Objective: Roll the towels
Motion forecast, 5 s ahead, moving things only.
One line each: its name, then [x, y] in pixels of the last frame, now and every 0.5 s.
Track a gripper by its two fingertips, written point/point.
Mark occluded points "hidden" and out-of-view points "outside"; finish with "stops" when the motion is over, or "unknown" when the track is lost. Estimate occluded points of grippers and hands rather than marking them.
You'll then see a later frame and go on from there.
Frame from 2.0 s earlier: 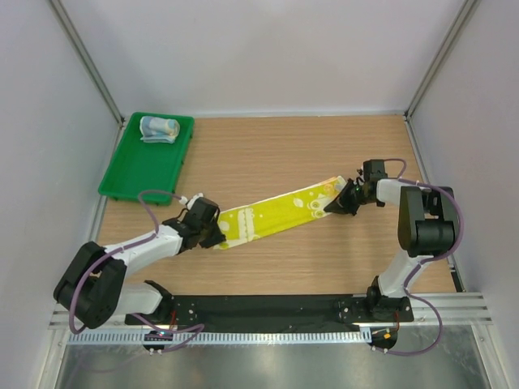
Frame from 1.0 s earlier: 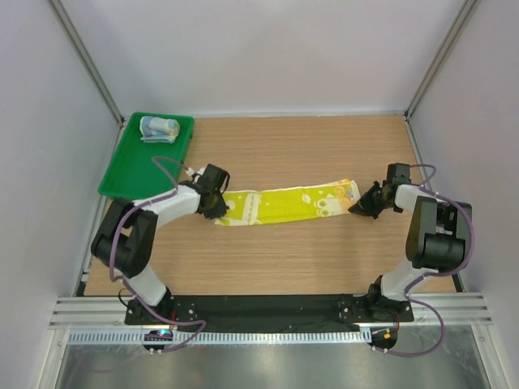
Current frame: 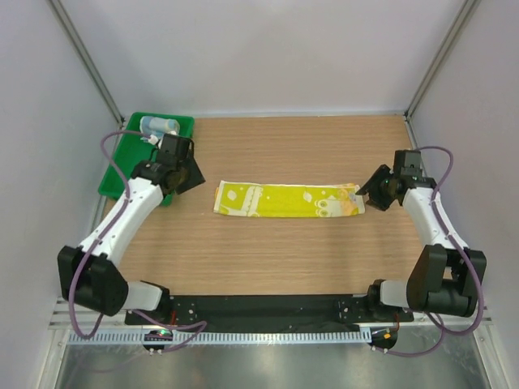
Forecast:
yellow-green patterned towel: [289, 200] [289, 200] [290, 200] [295, 201] [311, 200] [303, 197] [295, 200] [290, 202] stops
robot's left gripper: [192, 186]/[202, 181] [173, 194]/[201, 188] [165, 189]/[193, 183] [163, 188]/[190, 182] [156, 183]/[184, 177] [152, 186]/[180, 178] [152, 186]/[180, 179] [154, 187]/[182, 180] [209, 190]/[233, 187] [250, 189]/[268, 188] [261, 189]/[273, 189]
robot's right gripper: [358, 194]/[367, 203] [355, 215]/[362, 223] [357, 205]/[363, 214] [365, 210]/[365, 211] [375, 172]/[375, 173] [312, 168]/[312, 168] [275, 181]/[276, 181] [251, 197]/[273, 195] [303, 192]/[315, 196] [306, 217]/[316, 220] [306, 213]/[316, 217]

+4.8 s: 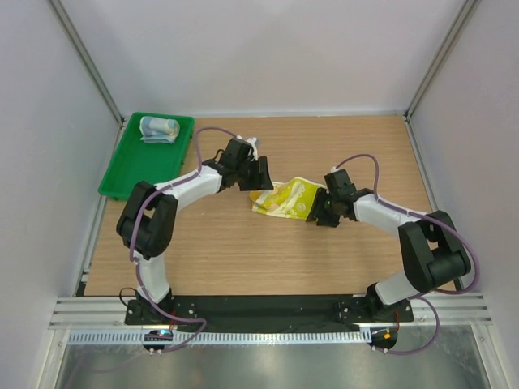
yellow-green patterned towel: [289, 200] [289, 200] [287, 200] [285, 200] [284, 203] [282, 202] [276, 200] [271, 199] [268, 201] [268, 207] [268, 209]
robot's left gripper: [261, 189]/[273, 188] [266, 190]/[271, 189] [256, 190]/[256, 190] [238, 199]/[244, 199] [258, 189]/[267, 189] [256, 203]/[263, 202] [253, 196]/[260, 195] [235, 189]/[251, 190] [225, 195]/[241, 195] [249, 209]/[265, 214] [260, 214]/[274, 220]
robot's right gripper: [307, 220]/[317, 223] [308, 202]/[315, 206] [307, 212]/[314, 216] [306, 213]/[314, 217] [305, 210]/[310, 213] [306, 226]/[310, 228] [303, 234]/[308, 236] [295, 184]/[299, 186] [299, 202]/[299, 203] [300, 213]/[301, 213] [307, 212]/[308, 213]

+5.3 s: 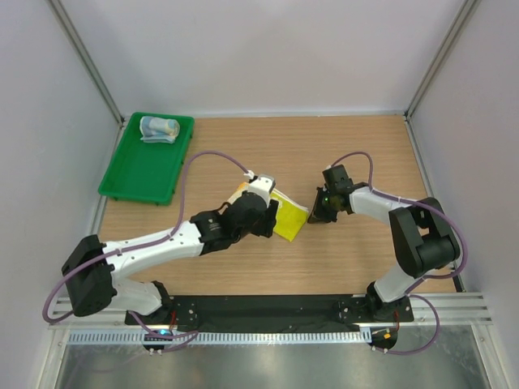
yellow-green patterned towel: [268, 209] [268, 209] [269, 209] [270, 208] [270, 207] [270, 207] [269, 208] [273, 210] [277, 217] [282, 223] [282, 227]
robot's left gripper: [262, 216]/[276, 222] [277, 224]/[291, 233] [286, 234]/[298, 244] [290, 233]/[298, 240] [294, 236]/[294, 236] [293, 238]/[293, 238] [292, 240]/[292, 240] [294, 247]/[294, 247] [296, 258]/[296, 258] [300, 254]/[300, 254] [289, 244]/[289, 244]
robot's right gripper: [309, 221]/[310, 221] [310, 213]/[330, 219] [319, 213]/[338, 221] [317, 214]/[336, 221] [305, 221]/[322, 230] [299, 217]/[308, 223] [307, 221]/[307, 221] [311, 219]/[323, 224] [330, 205]/[347, 213] [330, 208]/[346, 215] [324, 207]/[339, 214]

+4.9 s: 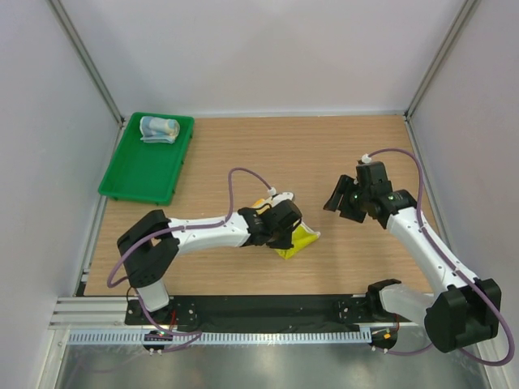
yellow-green patterned towel: [283, 227] [278, 228] [274, 228] [274, 228] [274, 228] [274, 228] [274, 228] [272, 228] [269, 226] stops
robot's left gripper: [290, 245]/[290, 245] [281, 243]/[281, 243] [271, 245]/[271, 245] [271, 244]/[271, 244] [271, 244]/[271, 244] [271, 244]/[271, 244] [253, 252]/[256, 252] [268, 240]/[272, 241] [277, 245]/[287, 252] [271, 245]/[283, 253] [273, 250]/[279, 254]
robot's right gripper: [325, 207]/[340, 214] [306, 220]/[308, 220] [292, 230]/[293, 230] [287, 235]/[287, 236] [287, 232]/[288, 233] [293, 232]/[293, 232] [292, 232]/[292, 232] [292, 231]/[292, 231] [293, 229]/[293, 229] [292, 225]/[293, 225] [291, 216]/[291, 217]

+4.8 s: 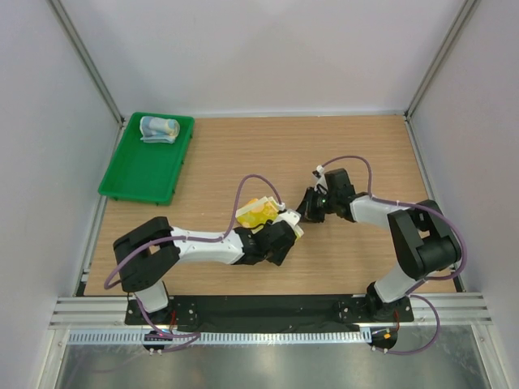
yellow-green patterned towel: [268, 224] [267, 227] [274, 238] [280, 247] [268, 244] [263, 241] [258, 241] [254, 241] [252, 240] [252, 242] [255, 244]
robot's left gripper: [271, 247]/[282, 255] [276, 252]/[277, 253] [288, 264]/[289, 265] [294, 266]/[295, 265] [282, 260]/[283, 259] [280, 254]/[281, 253] [274, 253]/[274, 252] [271, 252]/[272, 251] [257, 251]/[266, 246] [258, 251]/[272, 251] [264, 256]/[264, 256]
robot's right gripper: [291, 219]/[291, 219] [296, 212]/[296, 212] [315, 208]/[315, 208] [315, 219]/[320, 222] [304, 232]/[315, 237] [289, 238]/[301, 242] [279, 237]/[290, 241] [275, 243]/[276, 243] [273, 236]/[275, 236] [269, 240]/[271, 240] [266, 241]/[278, 241]

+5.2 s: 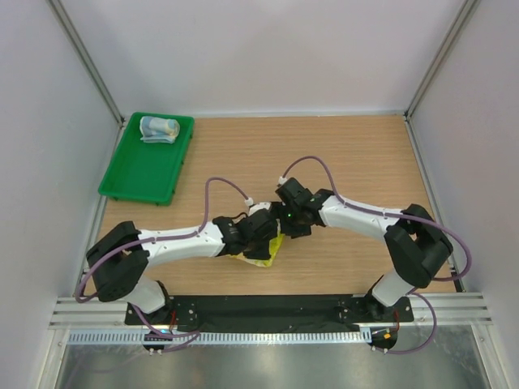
yellow-green patterned towel: [256, 244] [250, 244] [251, 245] [251, 245] [254, 245] [259, 244] [260, 247] [260, 250] [260, 253] [258, 257] [259, 258]
robot's left gripper: [267, 256]/[268, 256] [254, 257]/[255, 256] [256, 258]/[256, 257] [253, 258]/[257, 256] [248, 245]/[263, 246] [262, 254]/[278, 263] [265, 259]/[278, 267] [268, 262]/[270, 263] [270, 267]/[272, 268] stops
robot's right gripper: [270, 236]/[291, 236] [277, 225]/[296, 229] [268, 238]/[282, 240] [265, 243]/[269, 243] [268, 241]/[271, 241] [269, 243]/[273, 243] [270, 243]/[274, 244] [275, 239]/[288, 241] [304, 216]/[326, 223] [300, 224]/[319, 232] [274, 241]/[287, 244]

